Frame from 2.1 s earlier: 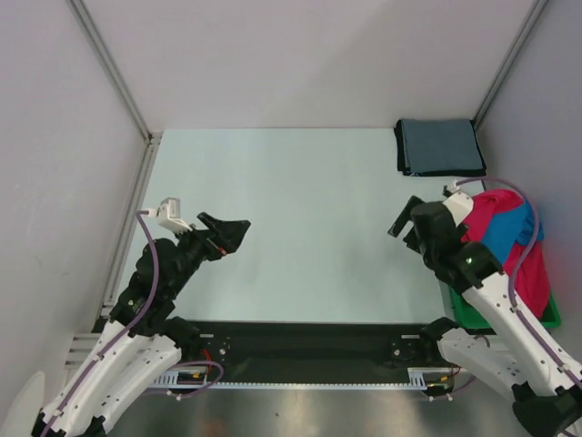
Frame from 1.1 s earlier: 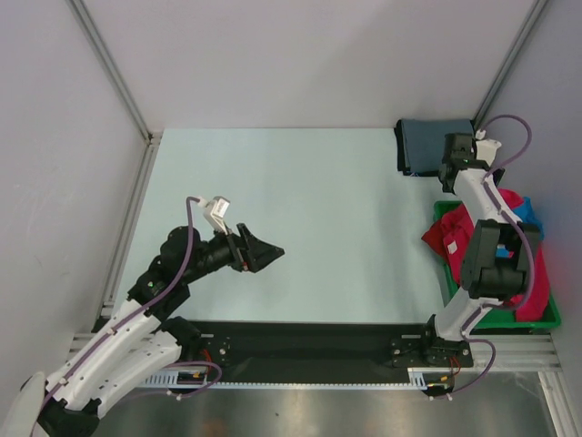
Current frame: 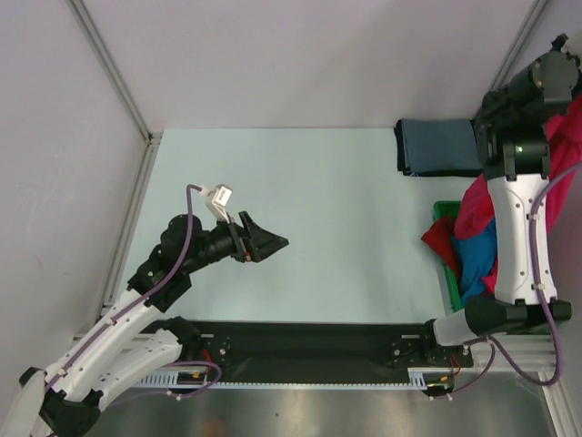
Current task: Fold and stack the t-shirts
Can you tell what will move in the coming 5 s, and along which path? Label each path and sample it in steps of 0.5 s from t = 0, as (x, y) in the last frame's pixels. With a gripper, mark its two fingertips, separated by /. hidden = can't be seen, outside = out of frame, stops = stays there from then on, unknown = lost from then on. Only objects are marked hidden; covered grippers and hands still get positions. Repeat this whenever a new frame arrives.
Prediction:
crimson pink t-shirt: (526, 182) (460, 146) (346, 197) (337, 249) (345, 250) (343, 250) (342, 250) (355, 244) (409, 238) (421, 228) (387, 217)
robot's left gripper: (270, 238)/(287, 240) (257, 229)/(277, 227) (197, 214)/(221, 214) (298, 272)/(312, 278) (317, 280)/(332, 286) (316, 280)/(331, 284) (322, 275)/(322, 275) (356, 248)/(356, 248) (368, 204)/(368, 204) (418, 217)/(418, 217) (245, 189)/(245, 189)
robot's right gripper: outside outside (360, 148)/(360, 148) (391, 240)/(391, 240) (393, 234)/(409, 244) (360, 280)/(375, 286) (367, 274)/(370, 275) (421, 210)/(421, 210) (503, 155)/(503, 155) (549, 126)/(549, 126) (369, 86)/(369, 86)

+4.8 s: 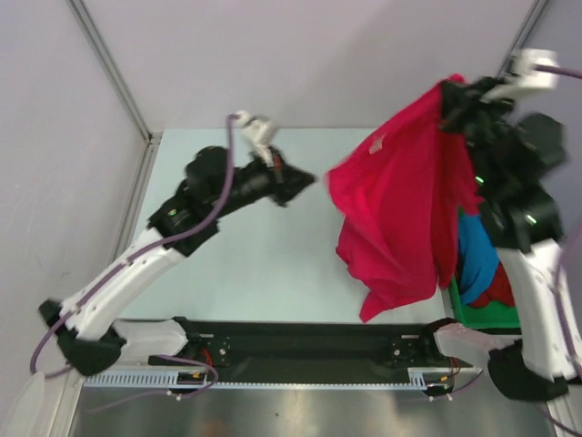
crimson pink t-shirt: (407, 202) (369, 225) (357, 224) (351, 224) (347, 224) (327, 228) (296, 235) (293, 235) (284, 221) stops
robot's left gripper: (318, 177)/(318, 177) (211, 210)/(225, 205) (275, 232)/(283, 230) (300, 216)/(309, 214) (309, 218)/(309, 218) (259, 233)/(259, 233) (221, 237)/(221, 237) (209, 215)/(209, 215) (178, 186)/(178, 186) (220, 252)/(220, 252) (242, 268)/(242, 268)
robot's right gripper: (444, 80)/(444, 80) (273, 146)/(281, 145) (338, 180)/(359, 183) (363, 250)/(378, 253) (369, 249)/(384, 252) (365, 271)/(380, 275) (352, 260)/(371, 265) (358, 244)/(358, 244) (388, 219)/(388, 219) (382, 188)/(382, 188) (378, 188)/(395, 192)

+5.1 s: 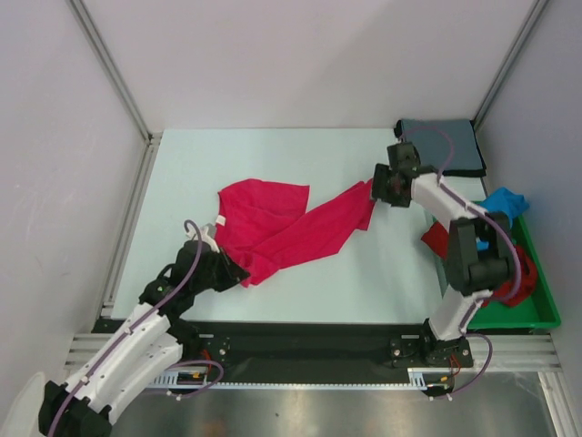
crimson pink t-shirt: (284, 226) (284, 226) (284, 226) (284, 226) (284, 226) (283, 213) (282, 197) (278, 198) (264, 244) (294, 253) (309, 231)
robot's left gripper: (248, 273)/(248, 273) (248, 275)/(248, 275) (248, 270)/(248, 270) (249, 265)/(249, 265) (248, 263)/(248, 263) (238, 229)/(238, 229) (205, 155)/(205, 155) (136, 93)/(136, 93) outside (251, 130)/(251, 130) (270, 131)/(270, 131)
robot's right gripper: (373, 199)/(392, 204) (368, 228)/(380, 235) (365, 223)/(370, 234) (365, 223)/(366, 233) (362, 222)/(363, 229) (371, 231)/(371, 231) (398, 200)/(398, 200) (450, 119)/(450, 119) (505, 159)/(505, 159) (397, 175)/(397, 175) (401, 165)/(401, 165)

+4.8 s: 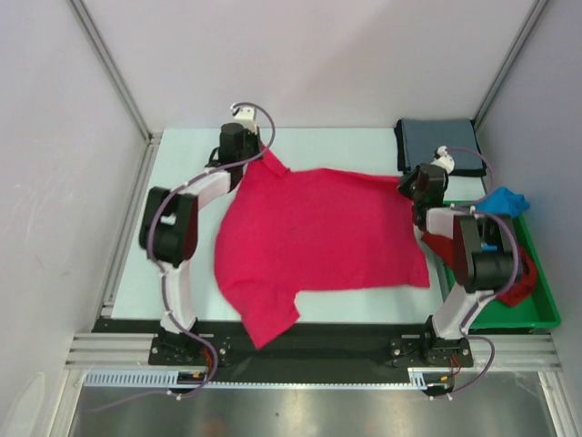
crimson pink t-shirt: (308, 238) (311, 223) (295, 182) (254, 171) (270, 218) (296, 246) (304, 245) stops
robot's left gripper: (262, 143)/(262, 143) (267, 132)/(267, 132) (224, 77)/(224, 77) (80, 86)/(80, 86) (76, 82)/(76, 82) (239, 159)/(239, 159) (243, 139)/(243, 139) (245, 120)/(252, 119) (213, 184)/(218, 181) (218, 219)/(223, 217) (222, 219)/(230, 216)
robot's right gripper: (402, 178)/(402, 178) (405, 161)/(405, 161) (420, 128)/(420, 128) (431, 112)/(431, 112) (429, 121)/(429, 121) (389, 185)/(389, 185) (393, 166)/(393, 166) (398, 170)/(398, 170) (394, 163)/(398, 164) (383, 174)/(392, 176) (371, 185)/(379, 187)

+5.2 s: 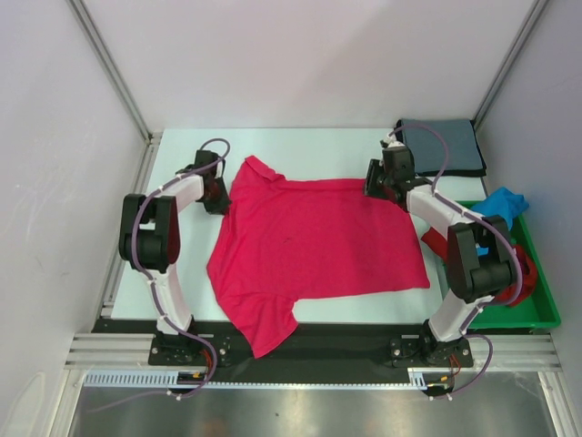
crimson pink t-shirt: (306, 246) (293, 245) (287, 242) (287, 242) (287, 242) (287, 242) (287, 242) (286, 239) (282, 230) stops
robot's left gripper: (226, 213)/(226, 213) (197, 214)/(197, 214) (180, 209)/(194, 203) (236, 169)/(247, 162) (228, 183)/(241, 176) (210, 189)/(216, 185) (212, 197)/(218, 193) (215, 188)/(221, 183) (202, 182)/(215, 173) (186, 221)/(197, 212) (196, 250)/(204, 243)
robot's right gripper: (363, 189)/(371, 191) (347, 203)/(355, 204) (342, 191)/(353, 193) (358, 171)/(373, 175) (369, 173)/(384, 178) (361, 186)/(377, 189) (362, 186)/(375, 187) (362, 177)/(373, 178) (368, 166)/(381, 169) (387, 179)/(405, 185) (386, 263)/(392, 265)

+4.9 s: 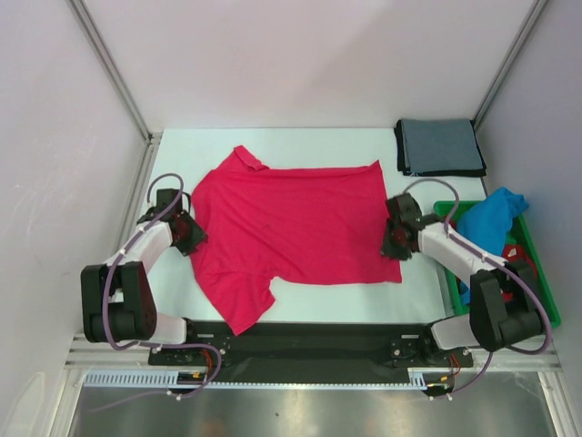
robot's left gripper: (196, 249)/(204, 242) (184, 260)/(191, 251) (178, 254)/(190, 242) (190, 265)/(202, 254) (190, 266)/(202, 255) (187, 253)/(199, 242) (188, 255)/(200, 244) (183, 254)/(195, 243) (188, 218)/(202, 207) (213, 146)/(223, 137) (222, 142)/(231, 134)
robot's right gripper: (383, 255)/(390, 257) (390, 267)/(394, 269) (371, 254)/(384, 256) (281, 299)/(294, 293) (265, 299)/(272, 296) (267, 304)/(271, 303) (273, 311)/(273, 311) (273, 318)/(275, 318) (316, 230)/(329, 233) (363, 161)/(376, 167) (366, 159)/(377, 167)

